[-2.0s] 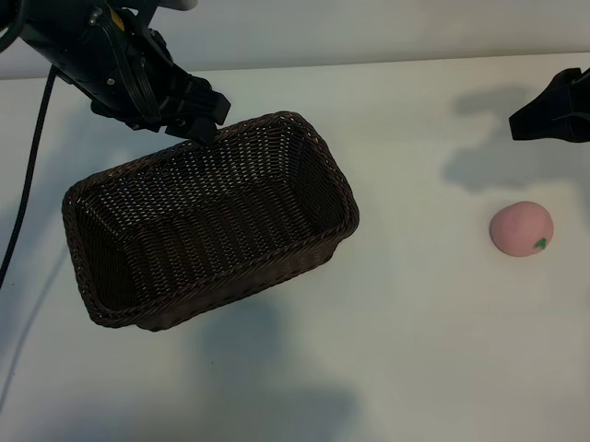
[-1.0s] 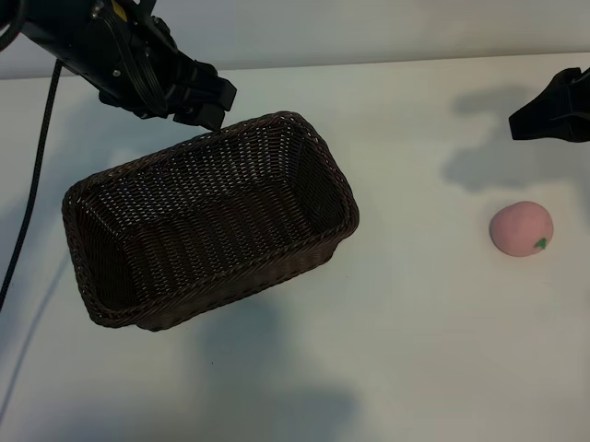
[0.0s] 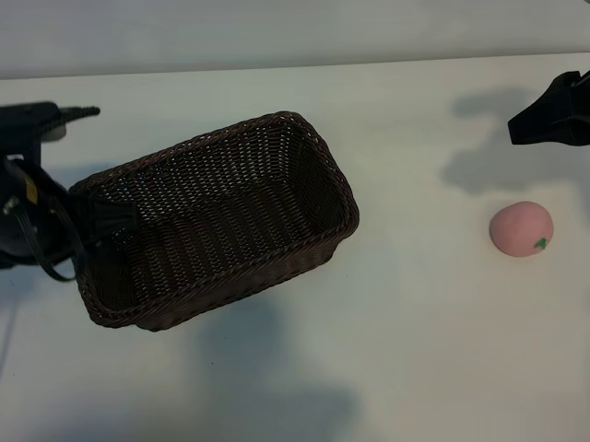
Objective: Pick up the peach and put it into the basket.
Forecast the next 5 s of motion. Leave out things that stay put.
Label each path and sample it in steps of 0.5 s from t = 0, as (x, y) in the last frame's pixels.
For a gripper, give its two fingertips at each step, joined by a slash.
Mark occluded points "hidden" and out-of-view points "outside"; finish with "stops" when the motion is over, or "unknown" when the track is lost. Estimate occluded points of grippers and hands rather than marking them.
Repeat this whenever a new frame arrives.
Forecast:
dark brown wicker basket: (210, 220) (210, 220) (210, 220) (210, 220) (225, 218) (280, 175) (306, 131) (313, 148) (320, 159) (328, 170) (329, 172)
robot's left gripper: (48, 253)/(105, 245) (33, 282)/(85, 264) (74, 279)/(119, 261) (87, 286)/(124, 272) (116, 273)/(128, 267) (171, 224)/(180, 219) (183, 162)/(193, 158) (221, 184)/(231, 182) (224, 189)/(233, 186) (225, 193)/(238, 189) (191, 194)/(236, 182)

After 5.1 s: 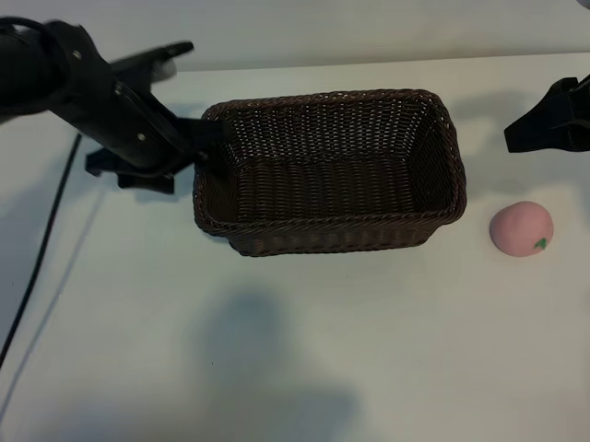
robot's left gripper: (179, 183)/(226, 172) (122, 131)/(174, 125) outside outside outside outside outside outside outside outside outside
robot's right gripper: (499, 151)/(536, 144) (499, 151)/(536, 144) (499, 152)/(536, 145) (499, 152)/(536, 145) (499, 153)/(536, 146) (499, 153)/(536, 146) (499, 153)/(536, 146) (501, 155)/(538, 147) (563, 160)/outside (545, 200)/outside (496, 223)/(536, 211)

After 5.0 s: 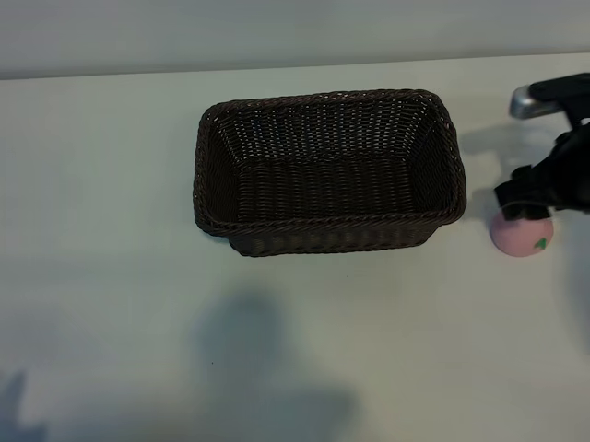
pink peach with green leaf: (522, 228) (523, 232) (527, 204) (497, 171) (406, 144) (378, 162) (357, 183) (347, 193) stops
robot's right gripper: (496, 223)/(536, 211) (510, 231)/(531, 226) (517, 234)/(520, 233) (521, 137)/(525, 136) (399, 134)/(401, 133) (327, 175)/(330, 174) (302, 182)/(337, 165) (352, 110)/(398, 91) (572, 22)/outside outside outside

